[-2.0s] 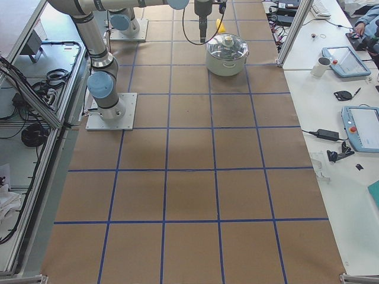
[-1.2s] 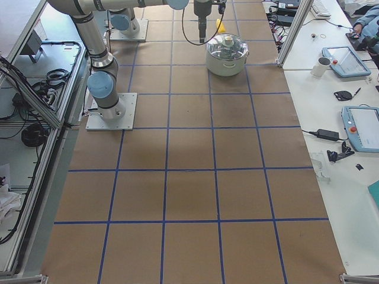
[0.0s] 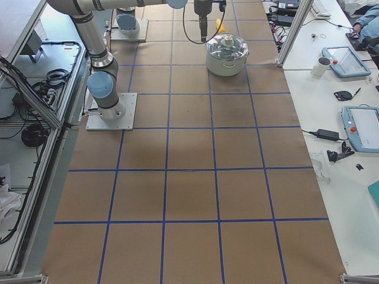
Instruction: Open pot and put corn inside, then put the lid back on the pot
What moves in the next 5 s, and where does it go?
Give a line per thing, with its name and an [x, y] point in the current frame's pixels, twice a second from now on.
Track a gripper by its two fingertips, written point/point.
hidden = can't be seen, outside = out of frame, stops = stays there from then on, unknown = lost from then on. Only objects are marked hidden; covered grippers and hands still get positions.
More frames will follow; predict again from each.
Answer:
robot's left gripper: outside/[211, 4] [224, 12]/[212, 14] [226, 20]/[214, 21] [226, 25]/[214, 26] [224, 29]/[213, 30] [222, 30]/[215, 30] [223, 22]/[217, 22] [224, 13]/[220, 14] [225, 9]/[220, 11] stops
robot's right gripper: [203, 31]/[204, 42] [204, 31]/[206, 42] [205, 31]/[208, 42] [212, 33]/[214, 44] [227, 28]/[228, 39] [230, 30]/[230, 40] [232, 35]/[233, 44] [231, 37]/[231, 46] [229, 38]/[229, 47] stops

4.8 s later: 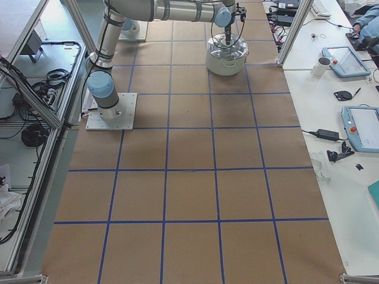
glass pot lid: [227, 46] [228, 43] [224, 38] [219, 32] [216, 35] [213, 37] [211, 39] [211, 39] [211, 39] [217, 38] [224, 36]
yellow corn cob: hidden hidden hidden [225, 12] [227, 24] [230, 35] [230, 44] [229, 48] [227, 53] stops
robot's left gripper: [225, 9]/[221, 10] [225, 11]/[221, 12] [226, 13]/[221, 14] [228, 19]/[223, 21] [230, 27]/[225, 29] [234, 36]/[229, 38] [234, 44]/[229, 45] [236, 41]/[227, 44] [238, 31]/[225, 38] [235, 15]/[223, 23] [227, 2]/[220, 10]
robot's right gripper: [228, 41]/[228, 46] [229, 38]/[229, 44] [227, 27]/[227, 32] [218, 24]/[219, 30] [212, 28]/[213, 34] [211, 29]/[213, 35] [211, 30]/[213, 35] [211, 30]/[214, 36] [212, 30]/[214, 36] [213, 29]/[216, 35] [224, 28]/[226, 33]

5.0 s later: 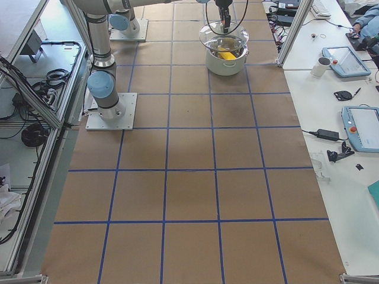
glass pot lid: [224, 36] [226, 37] [227, 38] [228, 40] [228, 42] [228, 45] stops
robot's left gripper: [227, 2]/[220, 10] outside/[215, 3] outside/[210, 2] outside/[209, 2] outside outside/[197, 1] stops
robot's right gripper: [224, 28]/[226, 33] [231, 30]/[233, 35] [230, 33]/[231, 38] [229, 34]/[230, 39] [228, 37]/[229, 42] [227, 40]/[229, 45] stops

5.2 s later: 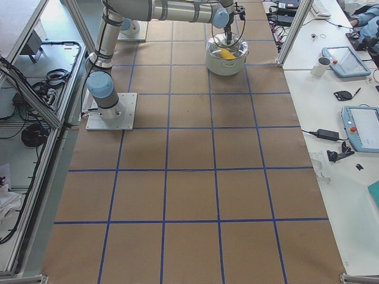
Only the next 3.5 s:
robot's right gripper: [227, 42]/[229, 46] [228, 42]/[229, 47] [227, 42]/[229, 47] [228, 37]/[230, 44] [217, 27]/[218, 36] [204, 30]/[204, 39] stops

